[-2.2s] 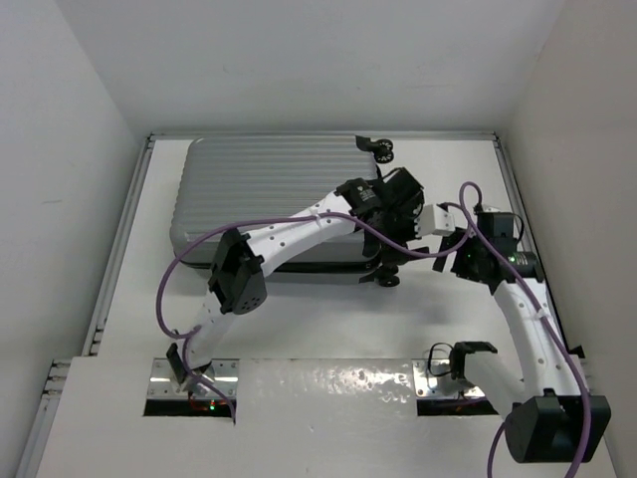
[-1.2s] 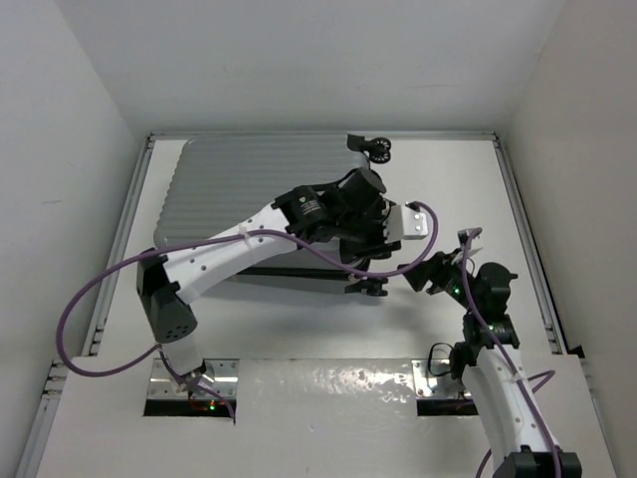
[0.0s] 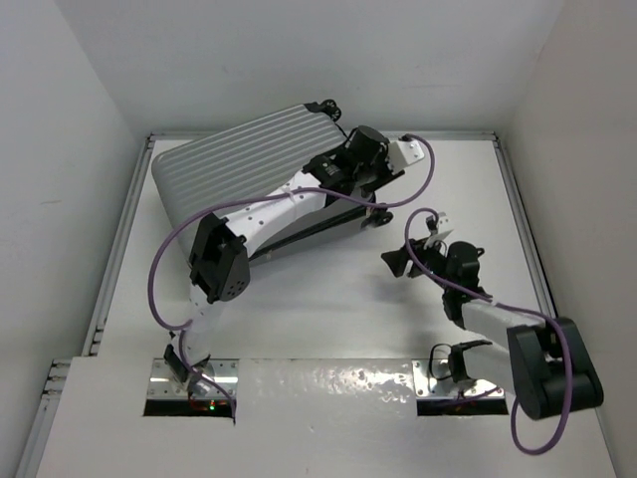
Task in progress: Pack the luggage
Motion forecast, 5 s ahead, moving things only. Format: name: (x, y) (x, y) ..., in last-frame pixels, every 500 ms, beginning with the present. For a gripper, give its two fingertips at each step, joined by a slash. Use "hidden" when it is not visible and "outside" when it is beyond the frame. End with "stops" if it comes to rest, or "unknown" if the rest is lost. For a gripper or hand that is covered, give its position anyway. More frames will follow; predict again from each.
robot's left gripper: (377, 164)/(383, 177) (385, 176)/(391, 189) (402, 159)/(403, 161) (395, 160)/(403, 181) (383, 169)/(401, 201) (389, 183)/(395, 193) (390, 180)/(397, 192) (390, 179)/(397, 191) (390, 178)/(397, 190) (384, 188)/(389, 201) (373, 211)/(375, 225)
robot's right gripper: (382, 253)/(399, 248) (364, 226)/(379, 219) (360, 232)/(375, 224) (361, 226)/(376, 219) (363, 238)/(385, 228) (366, 246)/(389, 234) (361, 224)/(380, 216) (365, 224)/(371, 221) (367, 224)/(368, 223) (375, 221)/(376, 221) (361, 238)/(362, 238)

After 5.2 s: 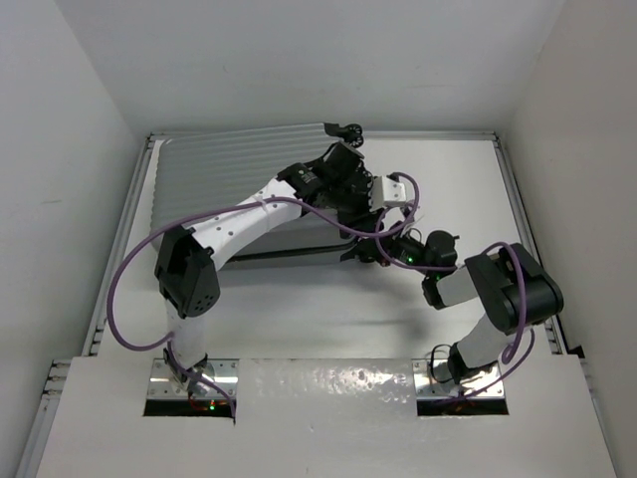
gray hard-shell suitcase: (255, 194) (250, 201) (245, 207) (241, 211) (240, 211) (238, 210) (236, 209) stops
robot's left gripper: (372, 215)/(373, 229) (364, 229)/(362, 244) (353, 251)/(348, 265) (338, 265)/(331, 280) (331, 269)/(323, 284) (326, 272)/(317, 286) (316, 276)/(307, 290) (302, 281)/(291, 294) (302, 274)/(288, 295) (215, 145)/(224, 151) (123, 249)/(126, 249)
robot's right gripper: (359, 240)/(360, 240) (355, 245)/(355, 245) (349, 242)/(349, 241) (347, 236)/(347, 236) (361, 213)/(361, 213) (361, 204)/(362, 204) (357, 195)/(357, 194) (345, 196)/(345, 196) (329, 188)/(330, 188) stops

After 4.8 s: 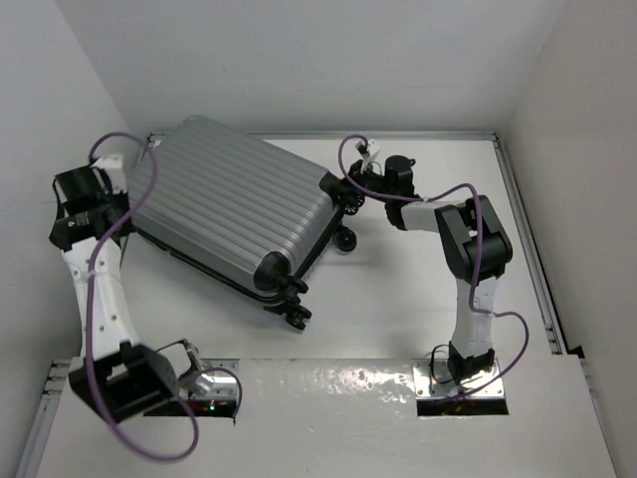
gray hard-shell suitcase: (229, 205) (237, 207) (305, 179) (318, 177) stops
robot's left gripper: (122, 222)/(124, 222) (140, 210)/(145, 209) (224, 132)/(235, 139) (219, 171)/(232, 191) (249, 231)/(264, 267) (252, 235)/(270, 268) (261, 246)/(272, 265) (260, 245)/(271, 264) (252, 239)/(264, 259) (229, 243)/(230, 245) (246, 240)/(255, 263)
robot's right gripper: (328, 188)/(328, 188) (324, 218)/(324, 218) (312, 267)/(312, 266) (314, 250)/(315, 249) (316, 270)/(331, 256) (305, 254)/(317, 246) (306, 250)/(307, 249) (304, 249)/(305, 248) (335, 232)/(336, 232) (398, 198)/(399, 198) (413, 182)/(414, 182)

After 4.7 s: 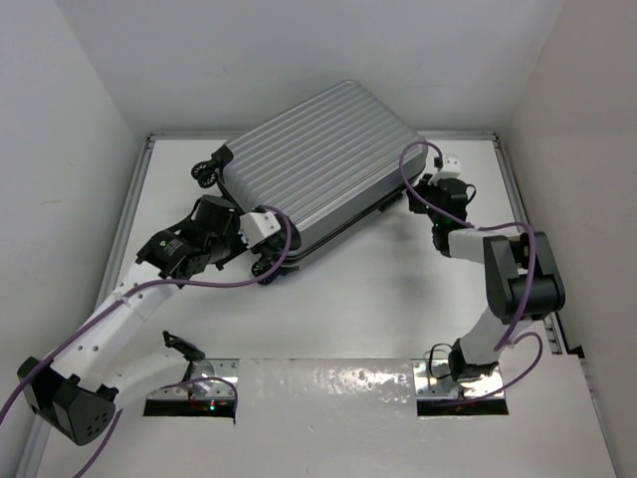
gray hard-shell suitcase: (320, 175) (320, 174) (319, 174) (313, 173) (295, 179) (273, 188) (265, 185) (266, 178) (266, 178) (264, 180) (256, 185)
robot's left gripper: (229, 244)/(230, 245) (251, 239)/(266, 276) (265, 245)/(281, 266) (254, 240)/(263, 252) (225, 163)/(248, 190) (166, 229)/(174, 229) (166, 136)/(180, 143) (259, 92)/(278, 113) (276, 164)/(289, 186) (270, 169)/(284, 192) (191, 174)/(206, 184)
robot's right gripper: (410, 190)/(411, 190) (420, 177)/(421, 177) (421, 177)/(422, 177) (422, 160)/(422, 160) (392, 158)/(392, 158) (378, 178)/(379, 178) (348, 243)/(348, 243) (336, 243)/(336, 243) (359, 209)/(359, 208) (374, 150)/(375, 150) (358, 145)/(359, 144)

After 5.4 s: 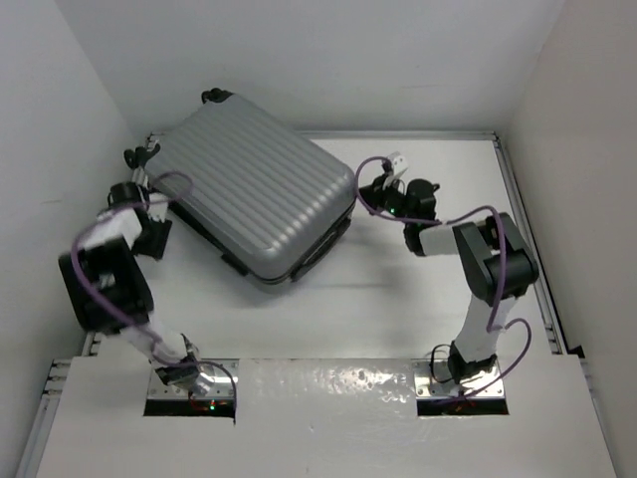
gray hard-shell suitcase: (251, 189) (269, 185) (270, 179) (267, 172) stops
robot's left gripper: (143, 252)/(161, 256) (173, 175)/(191, 186) (159, 162)/(180, 173) (164, 173)/(184, 185) (172, 159)/(192, 175) (170, 163)/(190, 178) (168, 164)/(189, 178) (167, 164)/(187, 178) stops
robot's right gripper: (353, 191)/(353, 191) (314, 261)/(315, 261) (327, 245)/(327, 245) (344, 211)/(344, 210) (357, 201)/(369, 187) (333, 239)/(341, 219) (330, 237)/(331, 235) (332, 231)/(334, 226) (333, 230)/(333, 229) stops

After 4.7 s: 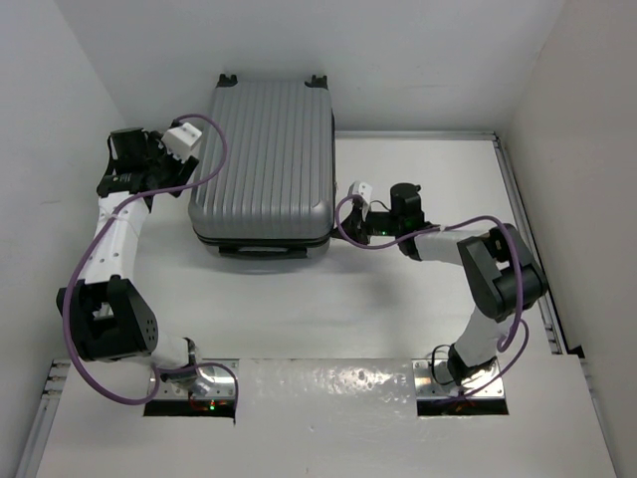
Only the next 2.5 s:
robot's left gripper: (164, 163)/(185, 177) (163, 162)/(184, 176) (164, 161)/(185, 176) (139, 160)/(164, 169) (97, 236)/(123, 232) (98, 248)/(124, 243)
robot's right gripper: (330, 234)/(330, 233) (336, 217)/(336, 217) (336, 185)/(337, 184) (384, 178)/(414, 169) (448, 185)/(483, 200) (463, 212)/(500, 231)

